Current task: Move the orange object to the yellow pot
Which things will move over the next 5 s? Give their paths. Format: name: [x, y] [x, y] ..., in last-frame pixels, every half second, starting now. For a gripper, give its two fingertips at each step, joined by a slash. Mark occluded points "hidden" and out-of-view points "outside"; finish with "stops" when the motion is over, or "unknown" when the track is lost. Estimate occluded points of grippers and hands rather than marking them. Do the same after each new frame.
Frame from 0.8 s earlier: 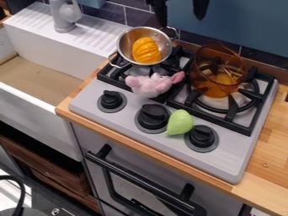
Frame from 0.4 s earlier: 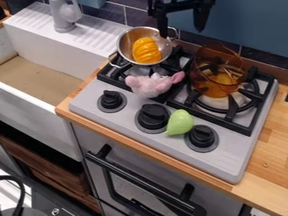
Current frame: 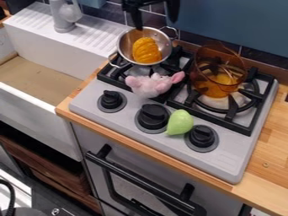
orange ridged toy food: [146, 51] [146, 51] [146, 51] [149, 50] [152, 49] [154, 48] [176, 37] [202, 23] [228, 26] [253, 53] [245, 59]
black robot gripper: [140, 30]/[173, 23] [126, 38]/[159, 30] [127, 47]/[158, 39] [135, 57]/[165, 50] [138, 58]/[168, 50] [140, 57]/[169, 47] [160, 46]/[191, 36] [184, 33]/[218, 23] [209, 36]/[244, 26] [234, 62]/[269, 53] [227, 69]/[260, 59]

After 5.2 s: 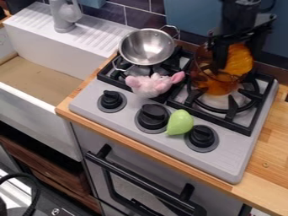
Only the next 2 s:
orange ridged toy food: [238, 60] [227, 70] [221, 75] stops
black robot gripper: [220, 69]/[253, 60] [211, 77]/[243, 69] [209, 71]/[241, 65] [206, 55]/[241, 48] [203, 39]/[239, 28]

